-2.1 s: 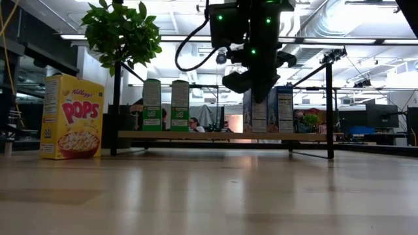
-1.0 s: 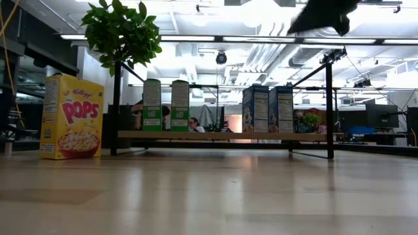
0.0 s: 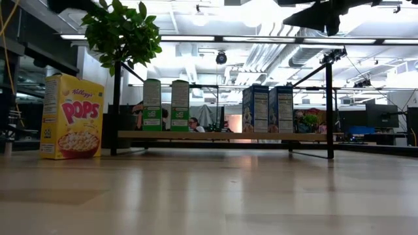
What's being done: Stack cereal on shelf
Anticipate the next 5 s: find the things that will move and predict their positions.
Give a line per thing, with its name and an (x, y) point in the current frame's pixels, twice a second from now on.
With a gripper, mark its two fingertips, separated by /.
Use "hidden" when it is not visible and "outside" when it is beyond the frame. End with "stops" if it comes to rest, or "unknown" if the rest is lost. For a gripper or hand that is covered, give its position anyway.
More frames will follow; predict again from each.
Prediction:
yellow Pops cereal box: (72, 116) (72, 116) (72, 116) (72, 116) (59, 108) (137, 42) (202, 29) (211, 61) (218, 77) (221, 86) (219, 92)
robot's left gripper: (110, 11)/outside (89, 67)/(102, 58) (76, 90)/(89, 87) (69, 104)/(79, 106) (70, 105)/(75, 106) outside (197, 23)/(202, 16) (209, 44)/(209, 43) (222, 71)/(222, 71) (218, 78)/(218, 76) (219, 84)/(218, 84)

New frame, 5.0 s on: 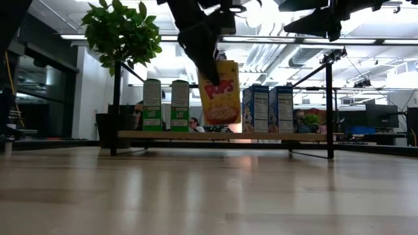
yellow Pops cereal box: (219, 92) (220, 99) stops
robot's left gripper: (219, 84)/(218, 84) (220, 93)/(219, 92) (220, 93)/(219, 92) (222, 60)/(222, 54) (180, 29)/(183, 16) outside outside outside outside outside outside
robot's right gripper: (279, 9)/(283, 28) (279, 10)/(284, 29) (279, 10)/(284, 29) (279, 10)/(284, 29) (279, 12)/(284, 30) (276, 19)/(282, 37) (277, 21)/(282, 39) stops

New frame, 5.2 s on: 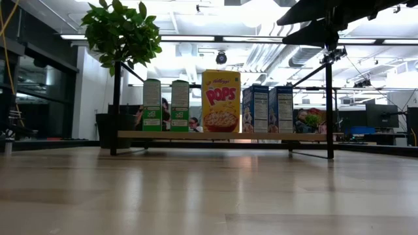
yellow Pops cereal box: hidden (72, 3) (183, 9) (207, 44) (210, 67) (215, 77) (217, 85) (217, 92) (217, 98) stops
robot's left gripper: outside outside outside (208, 32)/(211, 28) (214, 45)/(216, 43) (216, 66)/(216, 63) (215, 80)/(215, 77) (218, 83)/(218, 81) (219, 83)/(219, 79) (220, 79)/(220, 75) (212, 38)/(213, 31)
robot's right gripper: (277, 22)/(282, 40) (277, 21)/(282, 40) (277, 22)/(282, 40) (274, 26)/(280, 43) (272, 32)/(278, 49) (273, 34)/(279, 51) stops

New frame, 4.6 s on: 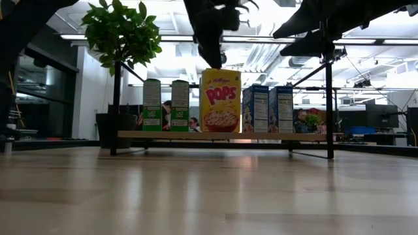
robot's left gripper: (219, 74)/(219, 70) (211, 29)/(212, 22) outside outside outside (104, 35)/(104, 35) (110, 41)/(109, 40) (110, 41)/(109, 41) (110, 42)/(109, 42) (103, 59)/(103, 59) (102, 42)/(101, 42)
robot's right gripper: (273, 36)/(279, 53) (273, 36)/(279, 53) (273, 35)/(279, 51) (270, 18)/(273, 36) (287, 4)/(286, 24) (312, 29)/(307, 46) (327, 69)/(326, 71) (336, 50)/(336, 50) (338, 55)/(337, 55) (338, 37)/(338, 37) (335, 46)/(335, 47)

